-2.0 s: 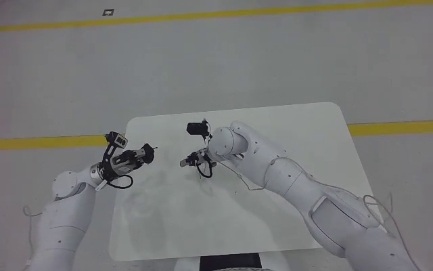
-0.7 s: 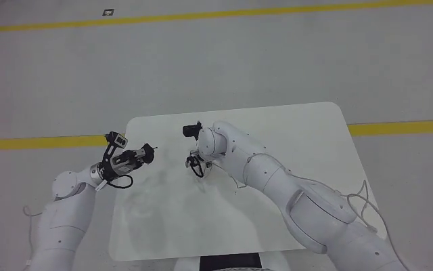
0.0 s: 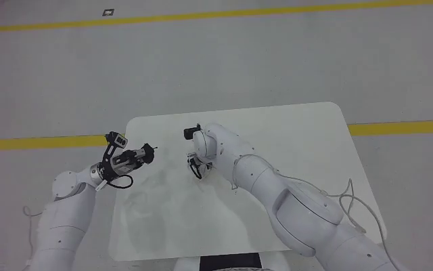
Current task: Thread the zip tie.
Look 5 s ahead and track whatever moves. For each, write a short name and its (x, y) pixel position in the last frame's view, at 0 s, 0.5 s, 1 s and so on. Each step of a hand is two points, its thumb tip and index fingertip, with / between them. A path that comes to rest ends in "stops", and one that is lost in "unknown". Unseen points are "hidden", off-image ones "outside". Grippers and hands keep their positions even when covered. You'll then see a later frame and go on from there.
black zip tie: (188, 167) (186, 167) (187, 167) (187, 168) (187, 169) (187, 169) (187, 170) (187, 170) (184, 168) (182, 164) (180, 159)
right robot hand: (189, 166)/(193, 164) (188, 167)/(192, 165) (189, 168)/(192, 166) (189, 169)/(192, 167) (189, 169)/(193, 167) (189, 170)/(192, 168) (189, 171)/(192, 169) (189, 171)/(191, 169) (186, 168)/(189, 166) (184, 164)/(187, 162) (182, 159)/(185, 157)

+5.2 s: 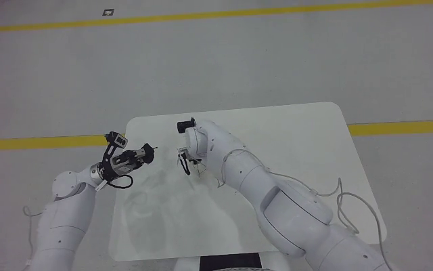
black zip tie: (179, 157) (179, 157) (187, 149) (194, 146) (193, 143) (192, 138) (190, 133) stops
black zip tie: (148, 151) (148, 151) (148, 151) (148, 151) (149, 151) (155, 151) (166, 149) (171, 149) (174, 149) stops
robot's left gripper: (148, 152) (148, 152) (148, 152) (148, 152) (148, 152) (155, 151) (165, 149) (171, 150) (174, 149) stops
robot's right gripper: (192, 158) (191, 157) (191, 149) (198, 147) (199, 145) (196, 140) (194, 137) (195, 134) (195, 135) stops

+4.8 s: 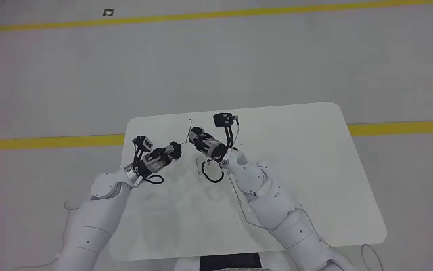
black zip tie: (189, 130) (186, 132) (186, 131) (186, 132) (185, 133) (185, 133) (187, 133) (186, 134) (186, 136) (185, 138) (184, 140)
robot's right gripper: (193, 135) (190, 137) (190, 136) (190, 136) (189, 136) (189, 138) (190, 137) (189, 140) (190, 139) (188, 142) (187, 144)

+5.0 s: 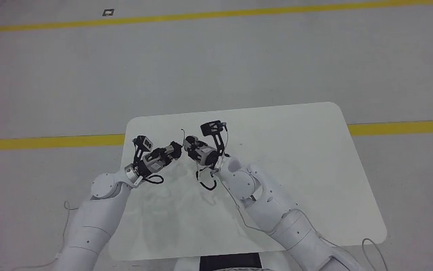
black zip tie: (184, 140) (185, 140) (182, 139) (179, 139) (173, 138) (178, 140) (177, 138) (176, 135) (183, 135) stops
robot's right gripper: (187, 144) (188, 143) (193, 143) (202, 142) (206, 140) (213, 140) (216, 138) (208, 143) (208, 143) (206, 144) (199, 149)

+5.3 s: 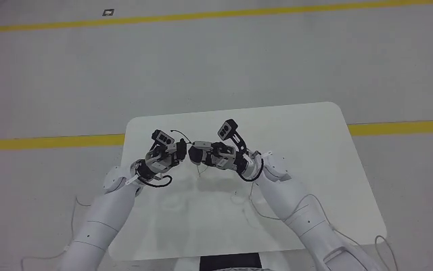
black zip tie: (184, 135) (184, 135) (184, 136) (187, 139) (190, 142) (192, 145) (194, 146) (195, 147) stops
right robot hand: (193, 144)/(192, 150) (193, 143)/(194, 147) (194, 142)/(195, 145) (195, 142)/(197, 143) (196, 143)/(198, 143) (197, 145)/(199, 144) (198, 146)/(200, 145) (199, 148)/(200, 147) stops

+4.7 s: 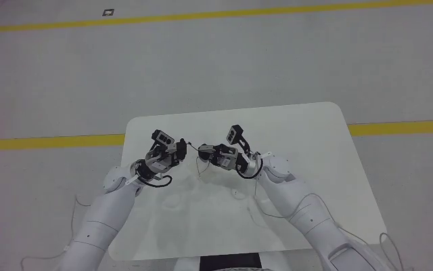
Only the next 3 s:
black zip tie: (196, 150) (197, 150) (197, 151) (193, 151) (186, 150) (184, 150) (181, 150)
robot's right gripper: (204, 150) (204, 151) (204, 152) (204, 152) (206, 152) (209, 147) (229, 139)

